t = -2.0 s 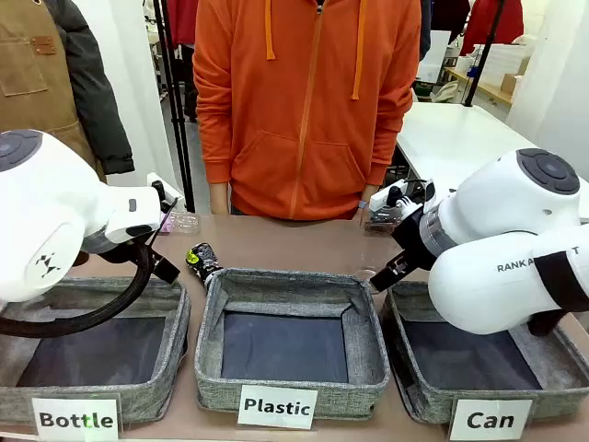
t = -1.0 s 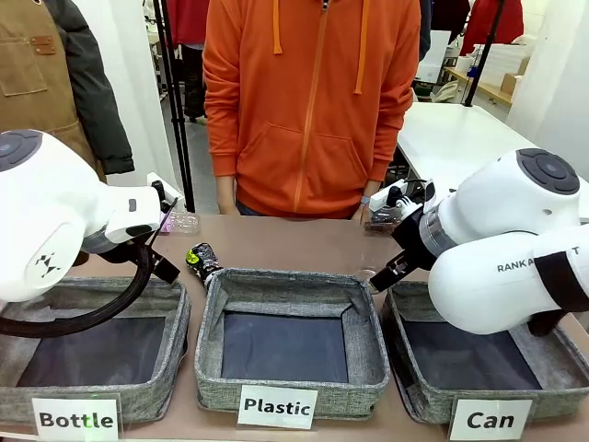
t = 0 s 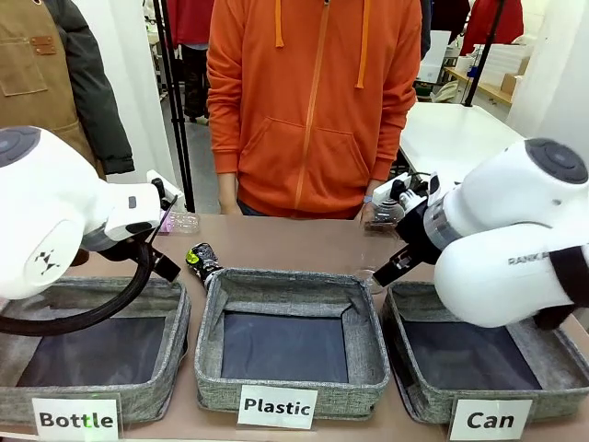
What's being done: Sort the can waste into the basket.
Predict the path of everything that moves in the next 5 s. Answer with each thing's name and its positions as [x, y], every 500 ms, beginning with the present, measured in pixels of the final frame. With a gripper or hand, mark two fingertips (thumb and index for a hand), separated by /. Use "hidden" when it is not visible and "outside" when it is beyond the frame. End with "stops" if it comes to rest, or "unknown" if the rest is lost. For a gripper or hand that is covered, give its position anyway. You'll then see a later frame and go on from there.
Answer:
small plastic bottle with blue cap: [165, 222] [165, 222] [165, 222] [165, 222] [165, 222] [168, 221] [242, 204] [266, 232] [282, 313] [289, 352] [289, 351]
hand on the left: [240, 215]/[234, 227] [240, 215]/[234, 228] [240, 215]/[234, 228] [242, 209]/[236, 220] [248, 189]/[245, 198] [174, 227]/[160, 232] [244, 190]/[251, 217] [268, 211]/[272, 241] [269, 209]/[270, 239] [247, 202]/[243, 219] [217, 209]/[211, 220]
hand on the right: [356, 219]/[363, 232] [357, 219]/[364, 232] [357, 219]/[363, 232] [356, 219]/[362, 232] [355, 219]/[362, 232] [355, 218]/[362, 231] [352, 218]/[358, 231] [351, 218]/[357, 231] [348, 219]/[355, 232] [337, 220]/[343, 233] [323, 219]/[329, 232]
robot's left gripper: [174, 276]/[141, 255] [140, 233]/[109, 227] outside outside outside stops
robot's right gripper: [409, 256]/[378, 277] [467, 252]/[435, 249] outside outside outside outside outside/[553, 224] [573, 248]/[520, 233] [573, 251]/[517, 239] [529, 253]/[481, 242] [505, 264]/[462, 253]

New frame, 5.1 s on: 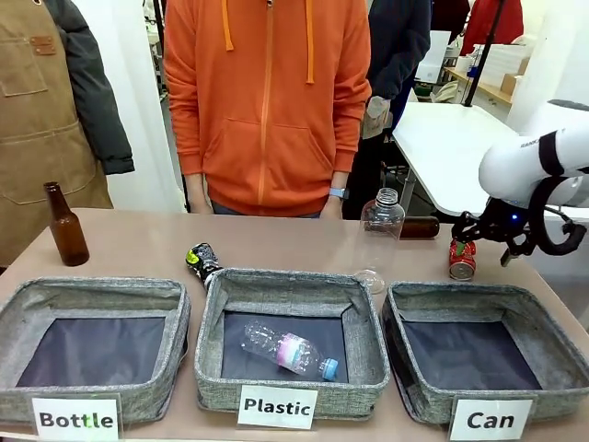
small plastic bottle with blue cap: [288, 352] [279, 364] [282, 355] [279, 359] stops
crushed red can: [462, 257] [460, 256] [456, 255] [462, 257] [477, 263] [506, 273] [535, 282] [545, 300] [523, 328] [502, 357] [490, 374]
brown glass bottle: [402, 227] [402, 227] [402, 227] [402, 227] [397, 222] [382, 212] [368, 202] [345, 197] [307, 199] [269, 201] [212, 237]
hand on the left: [210, 212]/[204, 224] [199, 212]/[194, 224] [202, 213]/[197, 225] [218, 214]/[212, 226] [228, 214]/[223, 227] [230, 214]/[225, 227] [232, 213]/[227, 226] [237, 209]/[229, 224] [246, 198]/[230, 219] [255, 188]/[231, 214] [230, 220]/[199, 241]
hand on the right: [320, 218]/[327, 231] [323, 218]/[329, 231] [326, 218]/[332, 231] [344, 215]/[354, 226] [352, 211]/[365, 222] [347, 205]/[361, 220] [341, 200]/[357, 218] [335, 195]/[351, 214] [328, 191]/[340, 207] [322, 187]/[329, 201] [324, 193]/[330, 205]
robot's right gripper: [502, 265]/[460, 254] [490, 270]/[452, 258] [472, 273]/[454, 267] [462, 272]/[458, 271] [466, 271]/[453, 268] [480, 251]/[467, 249] [559, 278]/[552, 282] [557, 312]/[570, 327] [554, 302]/[574, 323] [552, 292]/[568, 305] [575, 266]/[578, 225]

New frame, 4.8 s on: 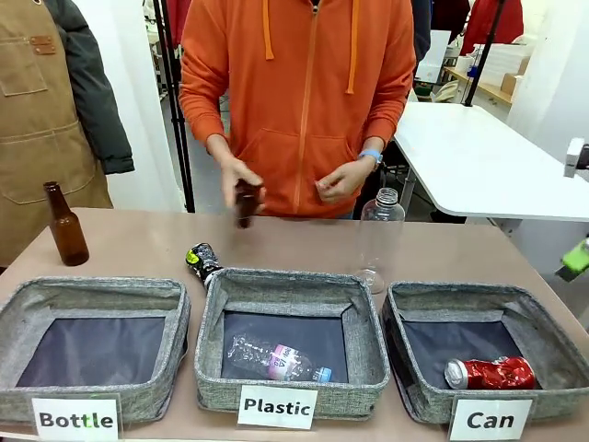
brown glass bottle: [246, 202] [162, 290] [114, 343] [120, 345] [126, 347] stops
brown glass bottle: [66, 226] [66, 226] [66, 226] [66, 226] [66, 226] [66, 226] [66, 226] [67, 226] [70, 226] [73, 227] [119, 213]
hand on the left: [260, 181]/[232, 211] [185, 277]/[149, 285] [149, 318]/[112, 316] [172, 278]/[147, 282] [194, 238]/[181, 247] [209, 214]/[202, 227] [212, 214]/[206, 227] [205, 215]/[197, 225] [161, 225]/[148, 220] [117, 235]/[98, 215] [134, 219]/[110, 212]
hand on the right: [318, 184]/[323, 197] [334, 205]/[340, 217] [342, 218]/[348, 229] [336, 218]/[342, 230] [330, 218]/[337, 231] [328, 218]/[335, 231] [332, 219]/[338, 232] [335, 219]/[342, 232] [342, 219]/[348, 232] [349, 219]/[355, 232] [351, 219]/[357, 232]
robot's left gripper: outside outside outside outside outside outside outside outside [72, 302]/[49, 304] [129, 258]/[89, 271] [77, 203]/[29, 234]
robot's right gripper: [566, 278]/[570, 257] [571, 255]/[575, 204] [570, 262]/[572, 216] stops

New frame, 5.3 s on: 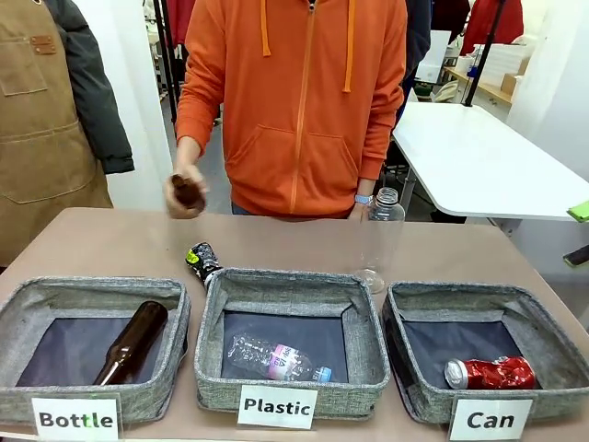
brown glass bottle: [187, 192] [231, 189] [155, 235] [91, 325] [83, 349] [92, 348] stops
hand on the left: [200, 186]/[173, 212] [229, 171]/[233, 208] [143, 216]/[171, 247] [121, 290]/[67, 317] [130, 313]/[89, 316] [181, 238]/[163, 242] [192, 226]/[180, 235] [203, 215]/[198, 227] [208, 215]/[202, 228] [207, 215]/[201, 227] [212, 215]/[207, 228]
hand on the right: [349, 219]/[355, 232] [347, 219]/[353, 232] [345, 219]/[352, 232] [344, 219]/[350, 231] [342, 219]/[348, 231] [338, 220]/[344, 233] [332, 220]/[339, 233] [327, 220]/[333, 233] [330, 220]/[337, 233] [334, 221]/[340, 234] [339, 220]/[346, 232]
robot's left gripper: outside outside [14, 207]/outside outside outside outside [45, 217]/outside [176, 226]/[126, 247] [188, 222]/[139, 242] [218, 225]/[174, 241] [225, 247]/[184, 261]

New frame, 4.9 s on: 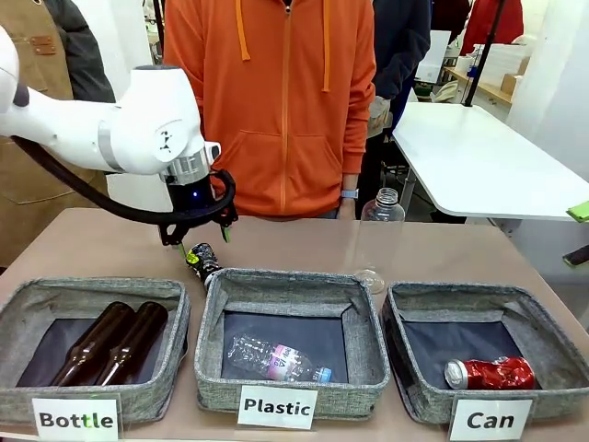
crushed black and green can: [206, 267] [206, 267] [205, 267] [204, 265] [203, 263] [170, 230] [116, 200] [110, 202] [103, 204] [100, 227] [157, 249]
large clear plastic bottle: [379, 242] [379, 242] [379, 243] [362, 226] [340, 205] [315, 274] [290, 338] stops
hand on the left: [208, 215]/[202, 227] [230, 215]/[225, 228] [241, 215]/[234, 228] [243, 214]/[236, 227] [243, 214]/[237, 227] [241, 213]/[235, 226] [235, 213]/[229, 226] [222, 214]/[216, 227] [209, 214]/[203, 227] [204, 215]/[197, 227] [202, 215]/[196, 227]
hand on the right: [337, 220]/[343, 233] [346, 217]/[356, 227] [358, 208]/[398, 247] [357, 200]/[368, 239] [352, 192]/[320, 224] [356, 214]/[308, 230] [352, 222]/[308, 230] [345, 221]/[322, 230] [337, 220]/[335, 231] [333, 220]/[339, 232] [334, 220]/[340, 233]
robot's left gripper: [225, 242]/[185, 255] [226, 264]/[186, 278] [212, 271]/[185, 281] [207, 275]/[195, 279] [206, 274]/[202, 276] [194, 233]/[194, 233] [144, 216]/[144, 216] [144, 216]/[144, 216] [122, 222]/[122, 222] [132, 233]/[132, 233] [162, 279]/[162, 279]
robot's right gripper: [571, 262]/[574, 216] [571, 262]/[574, 216] [571, 262]/[574, 216] [571, 262]/[574, 216] [571, 262]/[574, 216] [571, 262]/[574, 216] [571, 262]/[574, 216] [571, 262]/[574, 216] [571, 262]/[574, 216] [571, 262]/[574, 216] outside

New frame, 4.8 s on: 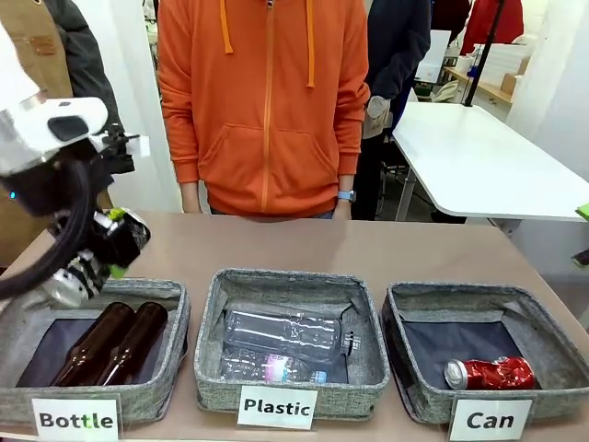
crushed red can: [490, 374] [490, 374] [490, 374] [490, 374] [490, 374] [505, 377] [511, 378] stops
crushed black and green can: [97, 258] [248, 236] [431, 230] [515, 288] [506, 281] [498, 320] [494, 335] stops
hand on the left: [202, 215]/[196, 227] outside [221, 215]/[214, 227] [240, 215]/[234, 227] stops
hand on the right: [332, 220]/[339, 233] [336, 220]/[342, 233] [350, 220]/[356, 233] [366, 221]/[373, 234] [372, 221]/[378, 234] [372, 221]/[379, 234] [372, 221]/[378, 234] [369, 222]/[375, 235] [366, 222]/[372, 235] stops
robot's left gripper: [126, 275]/[126, 275] [281, 255]/[281, 255] [451, 257]/[451, 257] [524, 313]/[524, 313] [524, 309]/[512, 293] [533, 313]/[510, 283] [519, 295]/[487, 257] [364, 244]/[333, 229] [175, 216]/[152, 236] [70, 192]/[68, 246] [73, 182]/[75, 239]
robot's right gripper: [581, 262]/[585, 215] outside outside outside outside outside outside outside [521, 293]/[525, 248] [460, 258]/[469, 206] [457, 251]/[467, 199]

